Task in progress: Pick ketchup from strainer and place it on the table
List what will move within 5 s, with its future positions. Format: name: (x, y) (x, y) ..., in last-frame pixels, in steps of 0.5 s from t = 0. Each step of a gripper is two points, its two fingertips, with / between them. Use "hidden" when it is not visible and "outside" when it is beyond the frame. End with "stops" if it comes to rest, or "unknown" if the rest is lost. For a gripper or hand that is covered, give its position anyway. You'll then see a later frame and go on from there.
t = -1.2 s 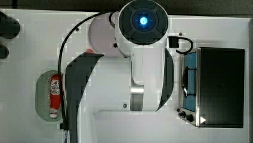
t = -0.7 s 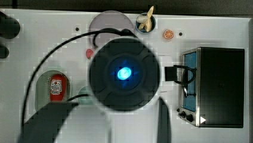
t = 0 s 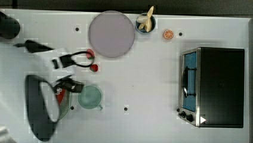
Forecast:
red ketchup bottle: (57, 94) (57, 94) (57, 94) hidden hidden hidden hidden (44, 89) (71, 69) hidden hidden
gripper: (76, 85)/(52, 76) (44, 96)/(19, 93) (46, 95)/(25, 95) (63, 97)/(45, 96) (65, 90)/(48, 89) (63, 91)/(51, 90) (60, 92)/(48, 91) (41, 90)/(26, 86) (70, 67)/(54, 63) (142, 56)/(128, 50) (167, 65)/(155, 58)

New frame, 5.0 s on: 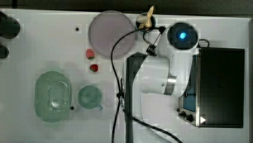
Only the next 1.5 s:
gripper: (168, 64)/(155, 57) (149, 79)/(137, 74) (138, 83)/(125, 79) (141, 80)/(125, 74)

